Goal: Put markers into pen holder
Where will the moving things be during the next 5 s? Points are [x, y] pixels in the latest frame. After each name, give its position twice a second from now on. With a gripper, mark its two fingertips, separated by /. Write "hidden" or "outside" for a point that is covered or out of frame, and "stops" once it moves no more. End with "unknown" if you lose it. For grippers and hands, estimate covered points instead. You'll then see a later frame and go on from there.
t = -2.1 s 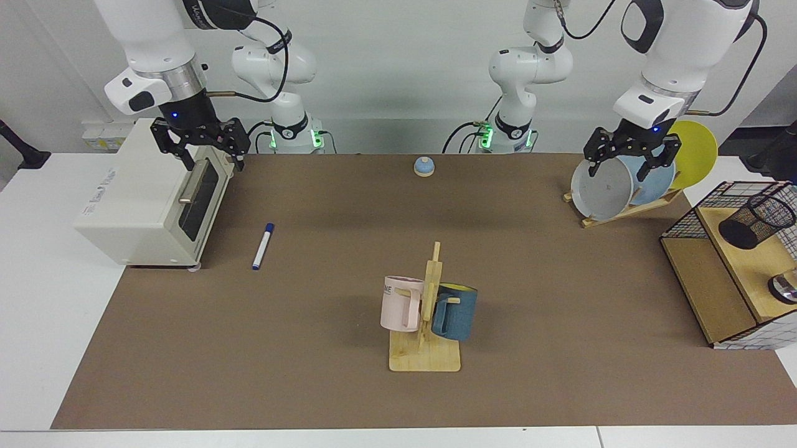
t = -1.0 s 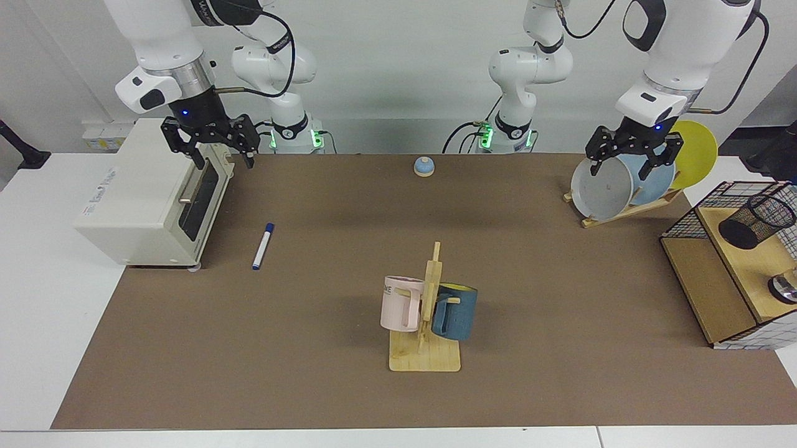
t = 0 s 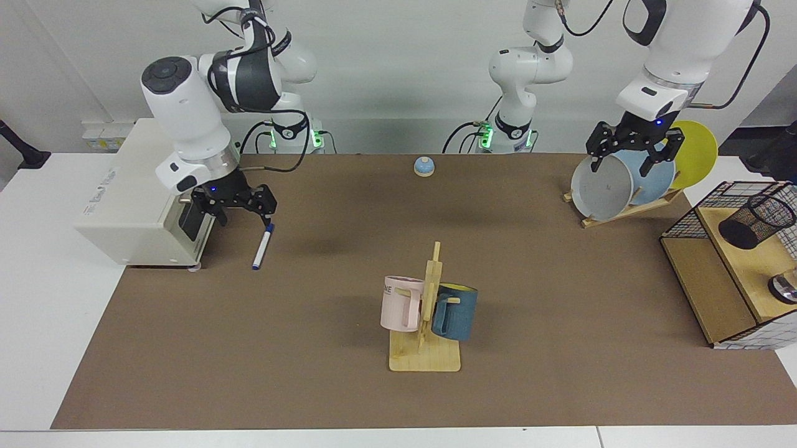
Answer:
white marker with blue cap: [263, 246] [263, 246] [263, 246] [263, 246] [263, 246] [281, 240] [319, 218] [371, 198] [408, 188] [436, 184] [440, 181]
robot's left gripper: [595, 170]/[641, 174] [592, 171]/[638, 175] [590, 173]/[635, 177] [589, 174]/[633, 178] [589, 174]/[633, 178] [585, 170]/[630, 183] [582, 165]/[618, 189] [567, 162]/[590, 192] [525, 170]/[541, 201] [467, 157]/[482, 186] [448, 154]/[465, 182]
robot's right gripper: [227, 223]/[267, 223] [239, 246]/[277, 248] [241, 256]/[275, 258] [240, 261]/[267, 264] [254, 264]/[260, 265] [269, 261]/[275, 262] [304, 233]/[310, 235] [353, 210]/[357, 214] [386, 197]/[388, 202] [413, 190]/[414, 195] [416, 189]/[417, 194]

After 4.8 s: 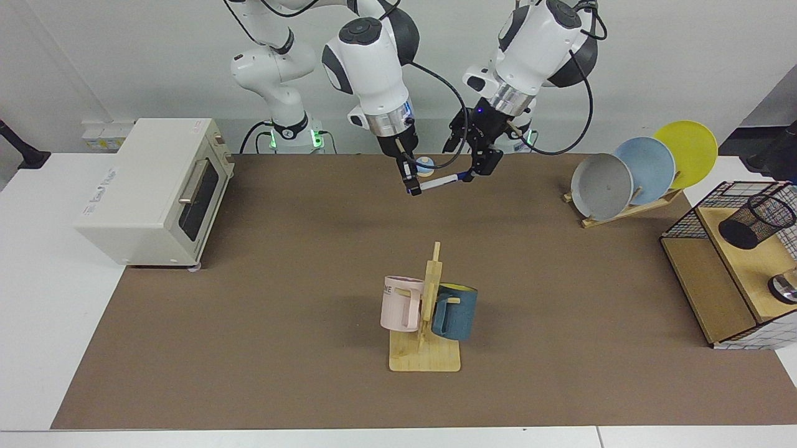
white marker with blue cap: [440, 182] [441, 180] [445, 174] [443, 174] [442, 174] [443, 178] [447, 178] [460, 181] [503, 188] [566, 189] [633, 188]
robot's left gripper: [448, 153]/[465, 181] [447, 156]/[462, 182] [447, 161]/[460, 184] [449, 170]/[454, 180] [451, 173]/[453, 178] [456, 175]/[458, 180] [457, 176]/[460, 181] [466, 178]/[469, 183] [513, 184]/[516, 189] [579, 182]/[583, 187] [656, 178]/[659, 183]
robot's right gripper: [416, 189]/[417, 194] [417, 188]/[419, 192] [423, 183]/[424, 187] [422, 182]/[424, 187] [420, 183]/[422, 187] [403, 175]/[415, 196] [325, 187]/[351, 206] [248, 188]/[287, 192] [226, 178]/[268, 181] [212, 174]/[254, 179] [213, 174]/[255, 179]

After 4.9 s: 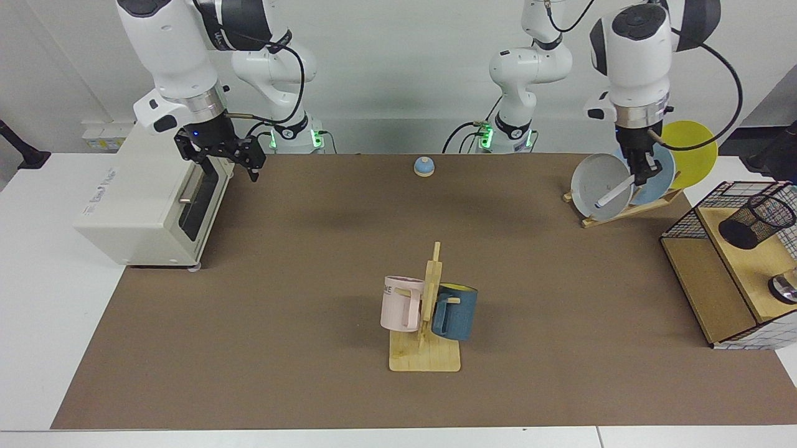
white marker with blue cap: [619, 188] [689, 188] [742, 187] [784, 189] [786, 196] [786, 199] [784, 209] [773, 220] [762, 220] stops
robot's left gripper: [637, 179]/[641, 184] [713, 180]/[716, 185] [788, 178]/[790, 183] outside outside outside outside outside [757, 186]/[776, 214] [669, 188]/[712, 211] [597, 192]/[644, 201]

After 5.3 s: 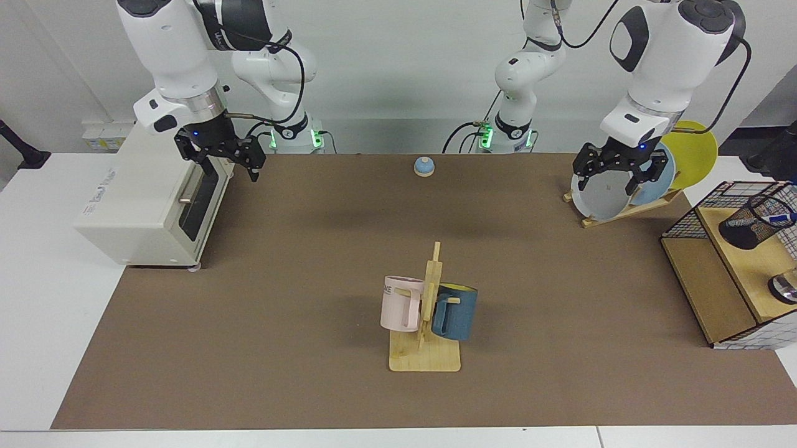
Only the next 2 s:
robot's left gripper: [582, 189]/[627, 193] [585, 186]/[629, 188] [580, 179]/[624, 181] [572, 178]/[616, 179] [575, 173]/[619, 174]

